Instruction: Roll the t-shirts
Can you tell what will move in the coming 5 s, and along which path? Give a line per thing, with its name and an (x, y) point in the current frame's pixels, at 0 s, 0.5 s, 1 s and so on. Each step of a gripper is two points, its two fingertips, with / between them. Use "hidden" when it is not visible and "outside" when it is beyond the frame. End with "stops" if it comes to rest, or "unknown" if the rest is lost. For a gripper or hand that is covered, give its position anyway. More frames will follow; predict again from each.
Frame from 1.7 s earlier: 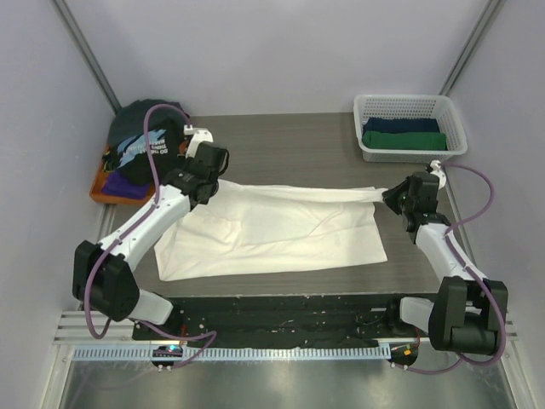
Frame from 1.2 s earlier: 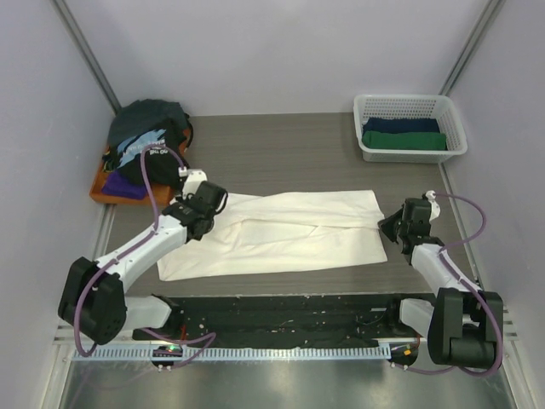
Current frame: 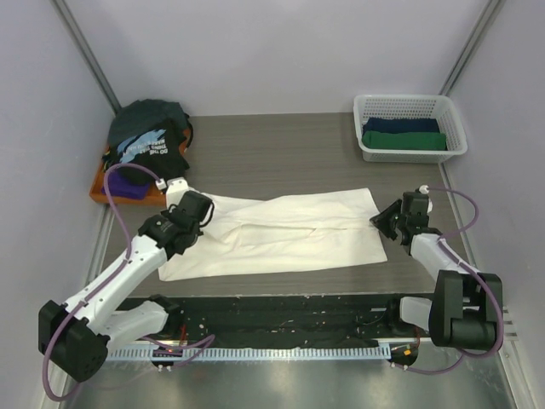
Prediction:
robot's left gripper: (186, 229)/(186, 229) (184, 233)/(184, 233) (185, 234)/(185, 234) (185, 234)/(185, 234) (185, 233)/(185, 233) (185, 227)/(185, 227) (185, 214)/(185, 214) (184, 214)/(184, 214) (183, 213)/(183, 213) (183, 213)/(183, 213) (182, 202)/(182, 202)
robot's right gripper: (372, 219)/(375, 222) (378, 211)/(389, 221) (375, 210)/(385, 218) (374, 209)/(380, 215) (373, 218)/(376, 221) (378, 212)/(378, 212) (374, 206)/(384, 215) (373, 207)/(382, 214) (371, 211)/(382, 219) (375, 215)/(375, 216) (377, 201)/(377, 201)

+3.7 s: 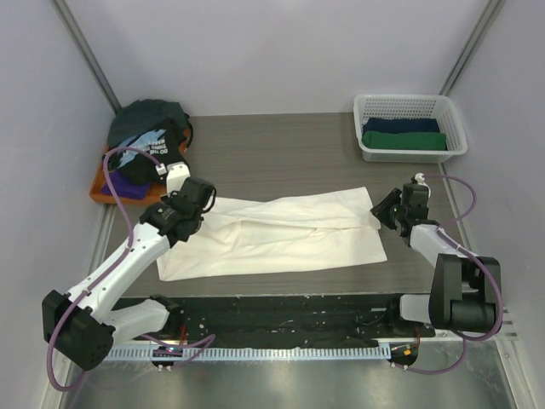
robot's left gripper: (183, 213)/(183, 213) (183, 213)/(183, 213) (183, 213)/(183, 213) (179, 187)/(179, 187) (182, 155)/(182, 155) (178, 155)/(178, 155) (176, 155)/(176, 155) (179, 155)/(179, 155) (184, 163)/(184, 163) (178, 184)/(178, 184) (178, 202)/(178, 202)
robot's right gripper: (372, 210)/(378, 214) (373, 214)/(380, 219) (375, 215)/(375, 215) (378, 189)/(379, 189) (375, 165)/(375, 165) (373, 151)/(374, 151) (375, 148)/(375, 148) (379, 151)/(379, 151) (376, 165)/(376, 165) (380, 180)/(380, 180) (380, 209)/(380, 209)

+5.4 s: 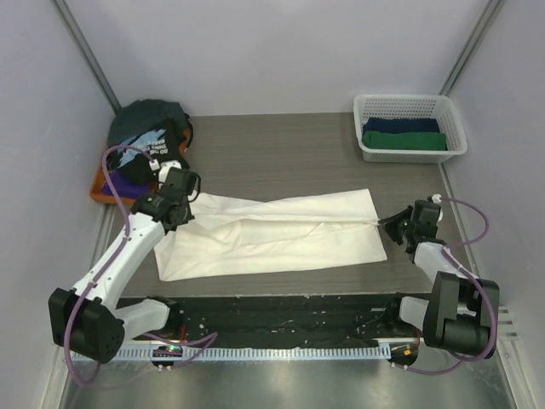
white t-shirt: (271, 234) (271, 233) (272, 231) (272, 229) (273, 227) (274, 225) (274, 224) (275, 222) (275, 220) stops
robot's left gripper: (177, 217)/(177, 217) (183, 229)/(183, 229) (186, 244)/(186, 244) (184, 253)/(185, 253) (185, 261)/(192, 259) (192, 221)/(192, 221) (198, 219)/(198, 219) (222, 197)/(222, 197) (274, 153)/(274, 153) (283, 146)/(285, 145) (258, 133)/(274, 126)
robot's right gripper: (382, 222)/(382, 223) (385, 225)/(385, 225) (386, 220)/(393, 230) (380, 208)/(385, 213) (363, 211)/(368, 215) (356, 209)/(356, 209) (360, 218)/(360, 218) (364, 227)/(364, 227) (316, 266)/(316, 266) (315, 205)/(329, 209) (309, 167)/(322, 173)

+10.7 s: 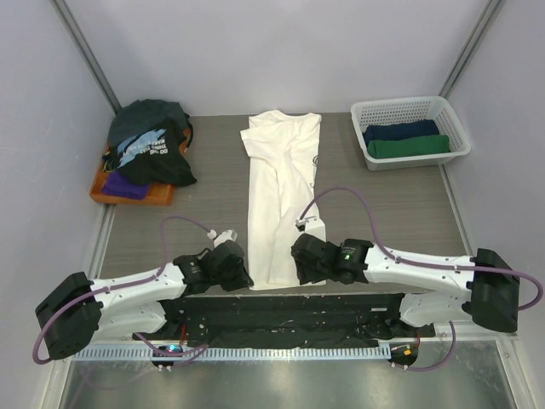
robot's left gripper: (252, 282)/(252, 282) (250, 282)/(250, 282) (250, 283)/(250, 283) (247, 282)/(247, 282) (246, 282)/(246, 282) (233, 287)/(241, 284) (239, 247)/(261, 242) (264, 239)/(280, 232) (274, 256)/(297, 257) (282, 276)/(302, 285) (294, 278)/(314, 288)
robot's right gripper: (299, 275)/(314, 271) (310, 280)/(322, 276) (316, 280)/(317, 279) (326, 280)/(326, 280) (328, 284)/(339, 283) (322, 251)/(331, 252) (310, 230)/(330, 232) (323, 213)/(344, 216) (327, 218)/(348, 222) (328, 216)/(344, 221) (316, 184)/(327, 189)

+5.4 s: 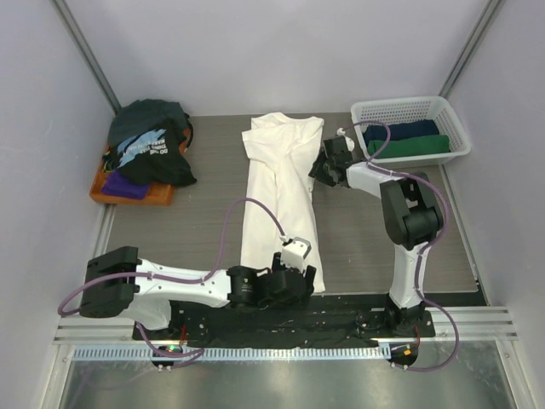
robot's left gripper: (295, 279)/(313, 288) (295, 278)/(313, 285) (292, 274)/(304, 278) (294, 279)/(303, 281) (293, 280)/(302, 281) (292, 280)/(301, 281) (287, 282)/(295, 283) stops
robot's right gripper: (310, 175)/(320, 179) (310, 167)/(319, 171) (314, 164)/(316, 165) (317, 161)/(317, 161) (319, 158)/(320, 158) (320, 145)/(327, 145) (320, 156)/(329, 157) (312, 177)/(321, 178) (319, 174)/(319, 174) (313, 180)/(319, 180) (321, 180)/(321, 180)

